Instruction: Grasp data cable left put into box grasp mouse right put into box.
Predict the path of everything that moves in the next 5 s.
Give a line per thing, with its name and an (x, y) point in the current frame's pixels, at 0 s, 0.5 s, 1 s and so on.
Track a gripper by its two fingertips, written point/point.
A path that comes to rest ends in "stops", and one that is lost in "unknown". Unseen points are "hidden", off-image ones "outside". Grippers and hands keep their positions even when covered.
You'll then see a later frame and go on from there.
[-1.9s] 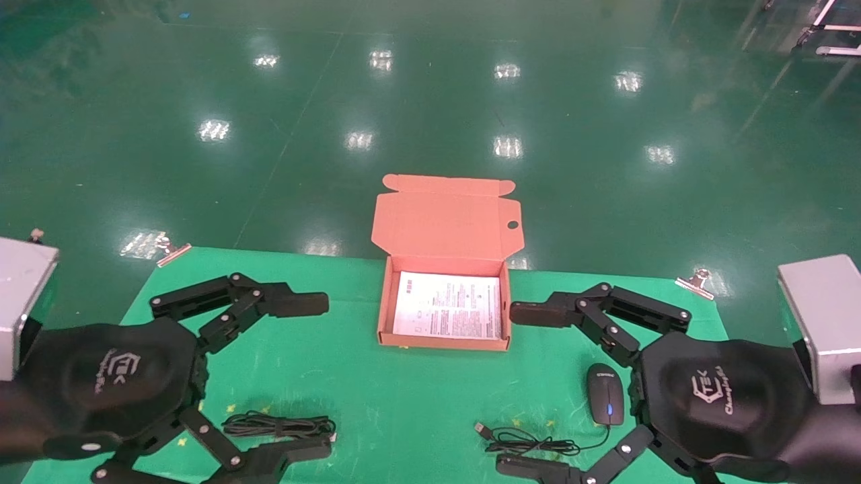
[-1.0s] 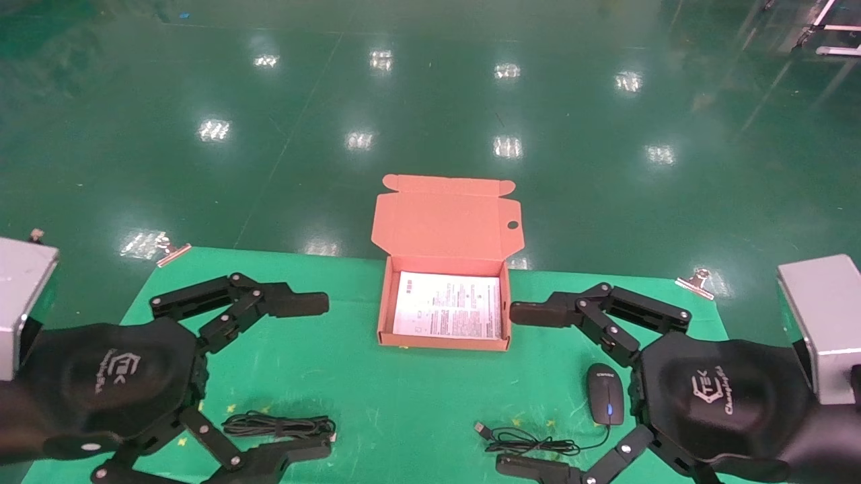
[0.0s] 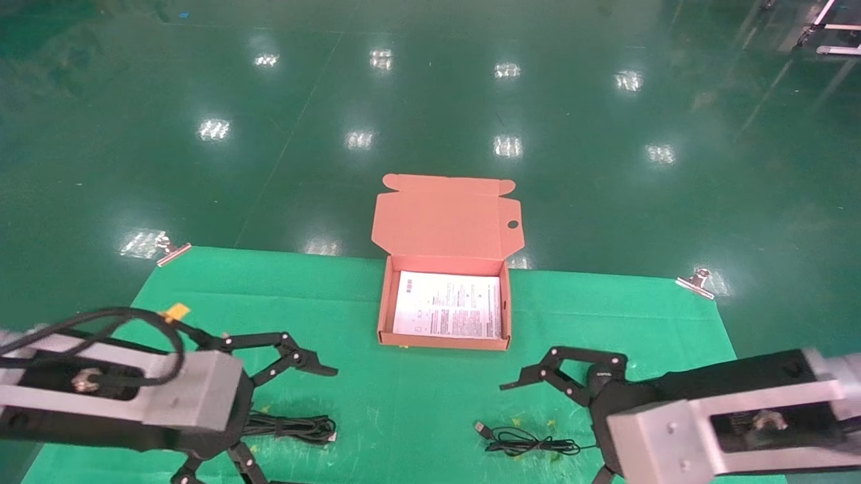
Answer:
black coiled data cable: (280, 428) (280, 428) (280, 428) (280, 428) (280, 428) (280, 428) (280, 428) (280, 428) (283, 425) (281, 417) (286, 322)
black wired mouse: (604, 395) (604, 395) (604, 395) (604, 395) (604, 395) (604, 395) (604, 395) (604, 395) (604, 395) (604, 393) (570, 317)
robot's left gripper: outside/(343, 416) outside/(313, 434) outside/(292, 441) outside/(282, 438) outside/(284, 434) outside/(283, 435) outside/(284, 436) (281, 482)/(285, 443) (283, 472)/(285, 454) (283, 459)/(284, 452) (278, 360)/(278, 354)
robot's right gripper: outside/(532, 451) outside/(563, 462) outside/(582, 467) outside/(582, 473) outside/(573, 469) outside/(560, 456) outside/(557, 455) outside/(558, 462) outside/(561, 473) (573, 472)/(571, 466) (598, 326)/(598, 322)

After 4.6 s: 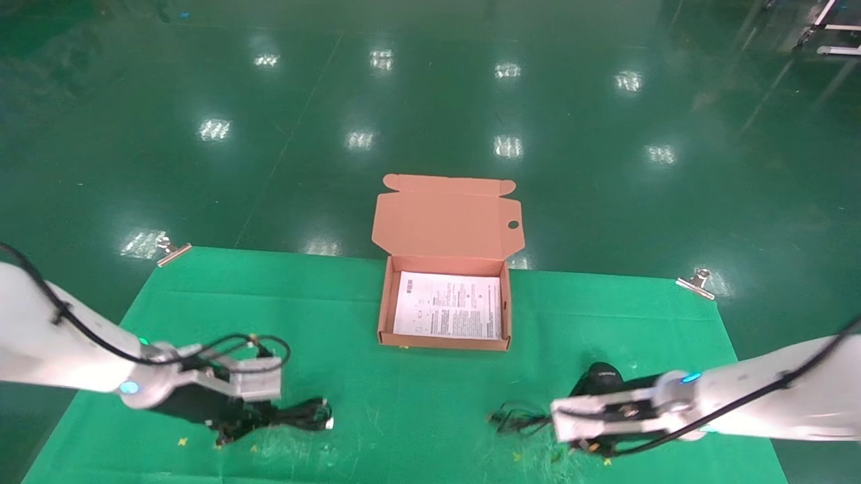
black coiled data cable: (280, 415) (287, 299) (295, 183) (307, 132) (305, 135) (287, 176) (264, 197) (257, 202) stops
black wired mouse: (604, 393) (561, 298) (518, 204) (472, 164) (479, 179) (455, 206) (446, 236) (444, 271) (442, 293) (439, 311) (428, 314)
robot's left gripper: (282, 449)/(283, 442) (279, 332)/(279, 327) (295, 222)/(295, 216) (312, 167)/(311, 161) (312, 171)/(311, 165) (295, 210)/(294, 205) (269, 234)/(269, 228) (263, 238)/(262, 233) stops
robot's right gripper: (579, 455)/(578, 450) (593, 292)/(593, 288) (524, 172)/(525, 168) (481, 114)/(483, 109) (478, 120)/(479, 115) (461, 161)/(462, 157) (440, 196)/(441, 192) (425, 236)/(426, 233) (432, 273)/(433, 270) (452, 306)/(453, 302) (450, 317)/(450, 313)

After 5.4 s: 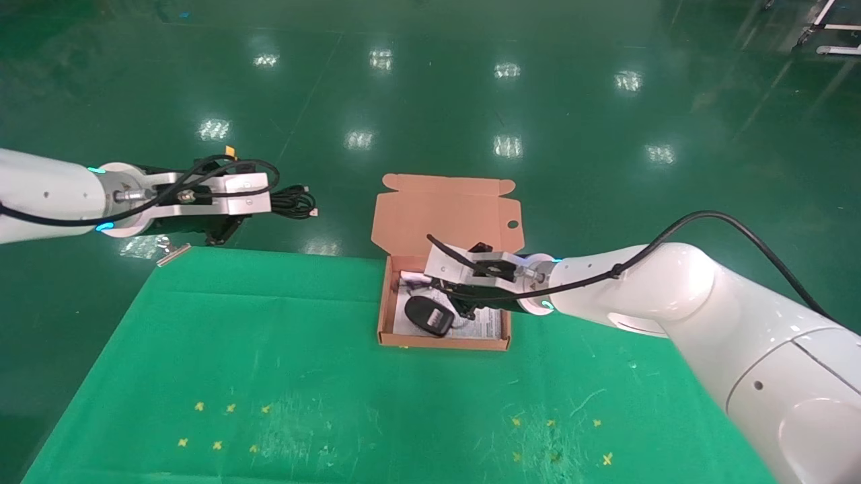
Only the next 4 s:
black coiled data cable: (257, 202) (308, 204) (406, 234) (444, 274) (440, 284) (436, 291) stops
robot's left gripper: (263, 239)/(262, 233) (326, 242)/(326, 237) (411, 273)/(412, 268) (439, 300)/(440, 295) (444, 302)/(445, 297) (441, 290)/(442, 277) (424, 214)/(421, 180) (423, 256)/(408, 209) (421, 287)/(399, 235)
robot's right gripper: (450, 319)/(452, 314) (492, 287)/(497, 269) (558, 281)/(570, 242) (582, 294)/(598, 246) (581, 298)/(598, 247) (582, 285)/(599, 234) (581, 244)/(595, 187) (560, 298)/(577, 243) (536, 348)/(554, 292)

